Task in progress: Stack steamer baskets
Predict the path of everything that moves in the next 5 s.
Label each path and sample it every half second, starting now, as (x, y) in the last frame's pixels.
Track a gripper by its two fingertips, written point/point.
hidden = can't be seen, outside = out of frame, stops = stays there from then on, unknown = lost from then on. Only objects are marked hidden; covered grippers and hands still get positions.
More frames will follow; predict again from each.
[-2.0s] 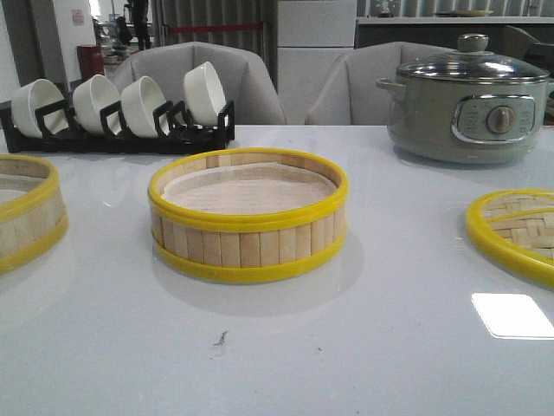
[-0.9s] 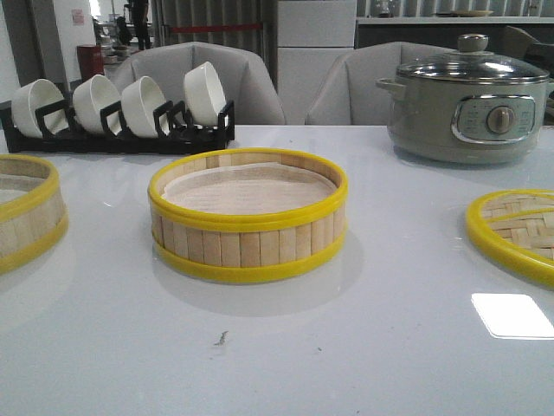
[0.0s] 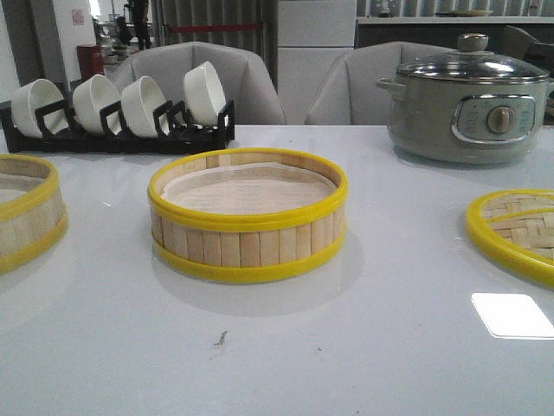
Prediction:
left gripper: outside outside outside outside outside outside outside outside outside (0, 134)/(17, 146) (2, 174)/(39, 187)

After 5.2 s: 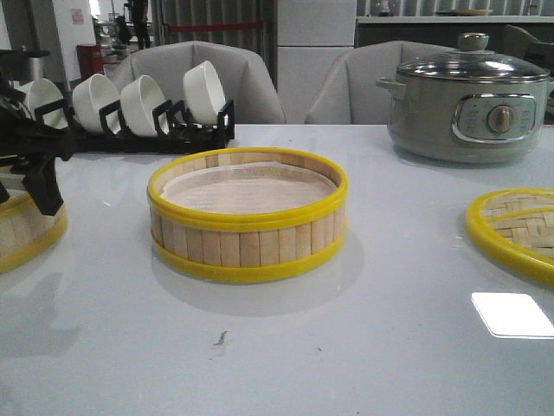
bamboo steamer basket with yellow rims: (24, 212) (23, 210) (109, 104) (231, 139) (250, 160) (247, 164) stops
left gripper: (3, 199)/(52, 213) (28, 208)/(45, 215) (172, 79)/(190, 85) (310, 125)/(331, 132) (329, 167)/(349, 174) (324, 172)/(344, 179) (319, 169)/(342, 177) (305, 160)/(351, 176) outside outside outside

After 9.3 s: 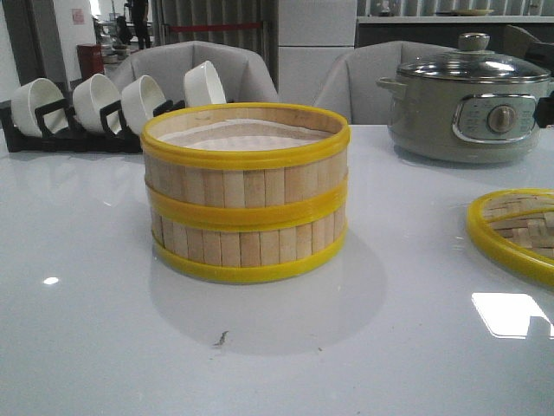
woven steamer lid with yellow rim: (521, 235) (521, 235) (521, 235) (521, 235) (521, 235) (521, 235) (521, 236) (519, 238) (520, 242) (522, 246) (522, 246)
right gripper: outside outside (552, 205)/(552, 205) (552, 203)/(552, 203) (552, 200)/(552, 200) (552, 200)/(552, 200) (552, 200)/(552, 200) (552, 200)/(552, 200) (552, 194)/(552, 194) (552, 178)/(552, 178) (552, 182)/(552, 182)

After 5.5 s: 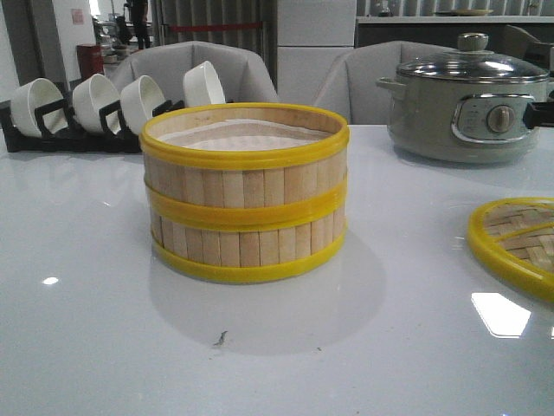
right gripper: (552, 184)/(552, 184) (552, 187)/(552, 187) (552, 187)/(552, 187) (552, 189)/(552, 189) (552, 198)/(552, 198) (552, 198)/(552, 198) (552, 198)/(552, 198) (552, 198)/(552, 198) (552, 202)/(552, 202) (552, 211)/(552, 211) (552, 202)/(552, 202)

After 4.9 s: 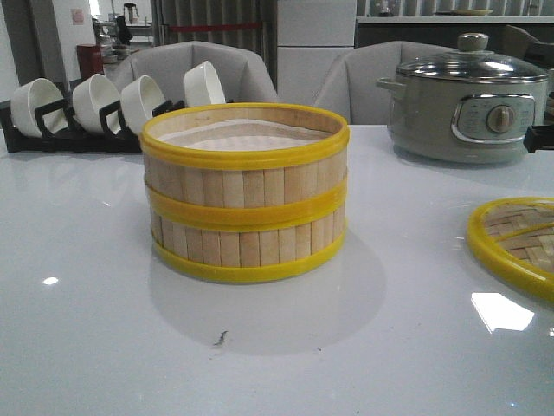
woven steamer lid with yellow rim: (522, 246) (516, 203) (378, 99) (272, 92) (247, 121) stops
right gripper: (552, 211)/(552, 211) (552, 171)/(552, 171) (391, 61)/(409, 63) (268, 54)/(294, 55) (239, 86)/(264, 86) (236, 88)/(263, 88) (228, 88)/(265, 88) outside outside outside outside

